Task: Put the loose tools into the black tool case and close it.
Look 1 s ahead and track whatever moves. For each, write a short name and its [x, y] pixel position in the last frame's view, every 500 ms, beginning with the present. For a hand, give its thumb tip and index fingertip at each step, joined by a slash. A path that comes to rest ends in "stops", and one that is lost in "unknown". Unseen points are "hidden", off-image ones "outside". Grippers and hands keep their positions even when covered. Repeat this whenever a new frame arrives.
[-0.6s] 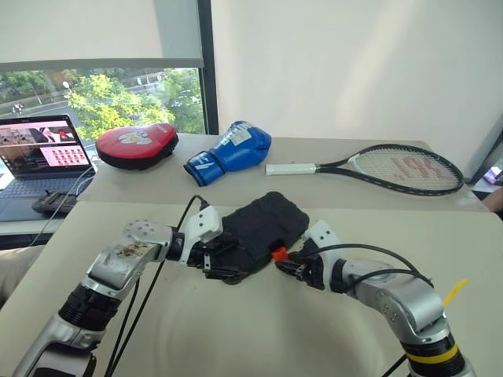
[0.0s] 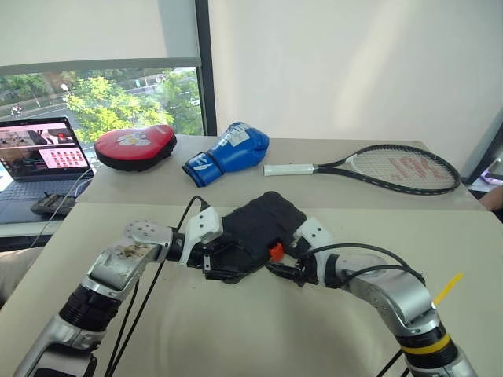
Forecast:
hand on the right: [268, 266]/[285, 251] [305, 291]/[283, 269] [290, 272]/[271, 254]

